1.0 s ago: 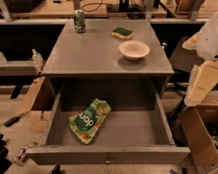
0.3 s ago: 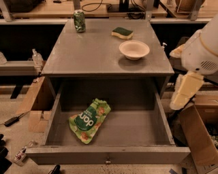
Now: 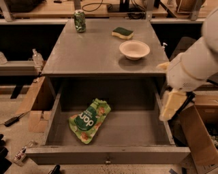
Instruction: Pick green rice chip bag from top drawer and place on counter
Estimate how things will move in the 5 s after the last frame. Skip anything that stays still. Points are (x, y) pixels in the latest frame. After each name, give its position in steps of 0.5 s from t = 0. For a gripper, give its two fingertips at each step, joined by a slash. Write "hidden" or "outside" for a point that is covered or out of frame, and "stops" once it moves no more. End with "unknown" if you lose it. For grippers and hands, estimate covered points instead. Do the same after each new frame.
green rice chip bag: (90, 120) (90, 120) (90, 120) (90, 120) (90, 120) (90, 120) (90, 120) (89, 122) (85, 121) (92, 111) (98, 93)
robot gripper with yellow fingers: (157, 67)/(163, 119) (144, 74)/(152, 123) (143, 73)/(151, 122) (124, 80)/(134, 126) (107, 89)/(119, 130) (95, 95)/(112, 130) (87, 99)/(107, 131) (86, 106)/(103, 130) (87, 112)/(95, 124) (93, 101)/(101, 114) (100, 81)/(108, 97)

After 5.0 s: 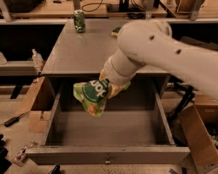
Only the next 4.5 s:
green rice chip bag: (98, 93) (92, 71) (82, 45) (68, 16) (68, 13) (75, 22) (82, 31) (82, 33) (83, 35) (84, 46)
robot gripper with yellow fingers: (100, 81)/(108, 97) (95, 58)/(103, 78) (84, 35)/(92, 53) (72, 10)/(79, 27) (72, 8)/(77, 23) (79, 19)/(82, 31) (85, 29)/(88, 39) (85, 29)/(87, 40) (85, 30)/(87, 41) (86, 30)/(88, 48)

